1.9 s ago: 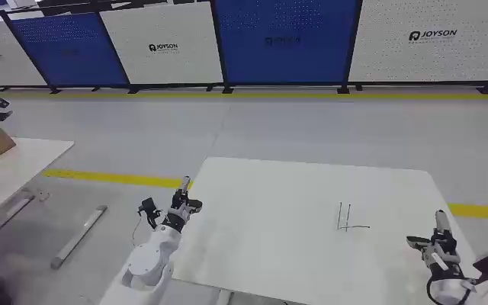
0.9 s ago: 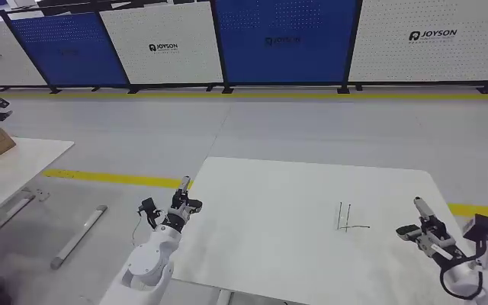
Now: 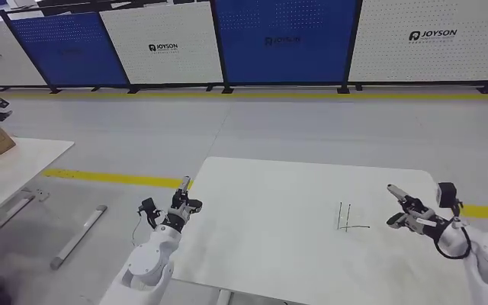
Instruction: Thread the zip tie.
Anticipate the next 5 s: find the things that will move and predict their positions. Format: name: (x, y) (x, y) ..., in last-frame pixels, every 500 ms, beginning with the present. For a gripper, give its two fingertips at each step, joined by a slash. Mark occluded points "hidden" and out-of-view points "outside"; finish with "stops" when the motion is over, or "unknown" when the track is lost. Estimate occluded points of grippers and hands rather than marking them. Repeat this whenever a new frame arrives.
black zip tie: (355, 226) (355, 226) (355, 226) (355, 226) (355, 226) (355, 226) (355, 226) (355, 226) (357, 225) (363, 218) (360, 210)
robot's right gripper: (389, 185)/(389, 218) (375, 189)/(381, 221) (386, 198)/(386, 226) (388, 200)/(391, 227) (373, 210)/(384, 231) (368, 212)/(381, 233) (361, 214)/(375, 235) (362, 218)/(371, 232) (361, 224)/(365, 228) (372, 218)/(372, 218) (384, 213)/(384, 213)

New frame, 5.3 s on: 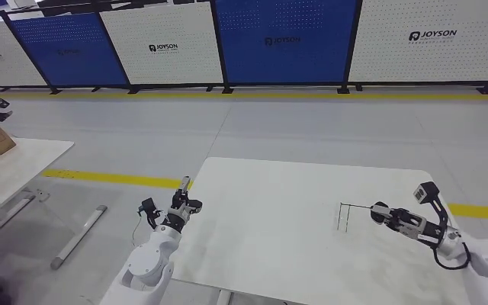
black zip tie: (358, 206) (345, 203) (333, 201) (320, 198) (314, 200) (303, 202) stops
robot's left gripper: (196, 199)/(186, 174) (196, 199)/(186, 174) (199, 197)/(189, 172) (242, 212)/(239, 186) (258, 223)/(257, 196) (275, 237)/(276, 210) (293, 223)/(297, 199) (295, 227)/(304, 203) (299, 214)/(305, 188) (297, 206)/(298, 179) (299, 205)/(299, 180)
robot's right gripper: (370, 207)/(370, 207) (342, 202)/(342, 202) (329, 199)/(329, 199) (329, 199)/(329, 199) (323, 198)/(323, 199) (312, 203)/(312, 203) stops

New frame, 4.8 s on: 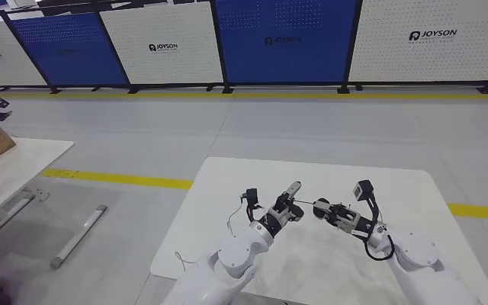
robot's left gripper: (298, 206)/(298, 179) (299, 203)/(302, 186) (307, 202)/(308, 199) (302, 208)/(307, 189) (305, 205)/(309, 195) (306, 203)/(309, 196) (308, 200)/(308, 199) (309, 200)/(309, 200) (303, 206)/(309, 191) (308, 198)/(308, 198) (308, 199)/(308, 199)

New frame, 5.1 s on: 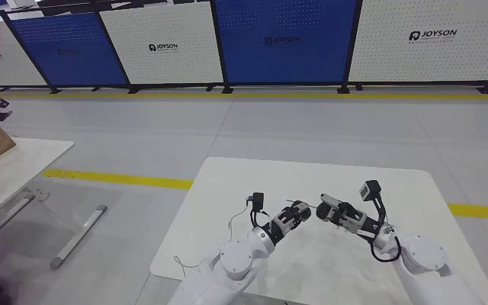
black zip tie: (303, 204) (297, 205) (263, 190) (265, 185) (268, 180) (273, 184) (275, 184) (264, 159) (258, 149) (253, 144) (270, 168)
robot's left gripper: (308, 201)/(308, 201) (302, 202)/(302, 202) (267, 187)/(267, 186) (259, 176)/(259, 176) (251, 147)/(250, 147) (284, 188)/(284, 188) (285, 192)/(285, 191) (270, 155)/(270, 155) (263, 148)/(263, 147) (254, 139)/(254, 139) (272, 161)/(272, 161)
robot's right gripper: (321, 195)/(316, 207) (335, 193)/(325, 212) stops

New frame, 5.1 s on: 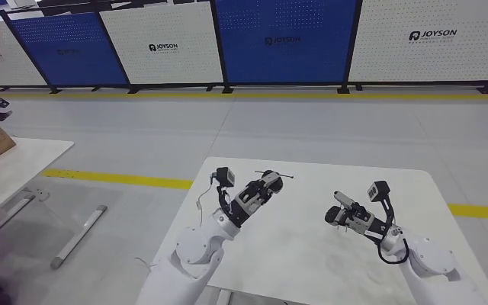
black zip tie: (274, 174) (284, 194) (283, 203) (283, 210) (283, 209) (282, 209) (282, 209) (282, 209) (281, 208) (277, 204) (277, 204)
robot's left gripper: (278, 171)/(278, 170) (289, 191)/(289, 191) (285, 201)/(285, 201) (289, 207)/(289, 207) (289, 208)/(290, 208) (288, 207)/(288, 207) (288, 207)/(288, 207) (288, 207)/(288, 207) (288, 207)/(288, 207) (281, 201)/(281, 201) (281, 201)/(281, 201)
robot's right gripper: (335, 193)/(325, 212) (335, 193)/(325, 212) (335, 193)/(325, 212) (335, 193)/(325, 212) (335, 193)/(325, 212) (335, 193)/(325, 212) (335, 193)/(325, 212) (335, 193)/(325, 212) (335, 193)/(325, 212) (335, 193)/(325, 212) (339, 192)/(352, 206)

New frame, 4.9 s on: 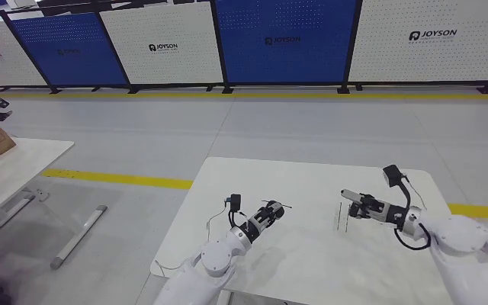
robot's right gripper: (342, 192)/(349, 207) (335, 192)/(356, 205) (330, 205)/(363, 207) (328, 204)/(364, 207) (327, 213)/(367, 212) (328, 211)/(368, 216) (337, 214)/(359, 218) (341, 215)/(358, 218) (341, 217)/(356, 220) (342, 219)/(355, 221) (344, 221)/(353, 222)

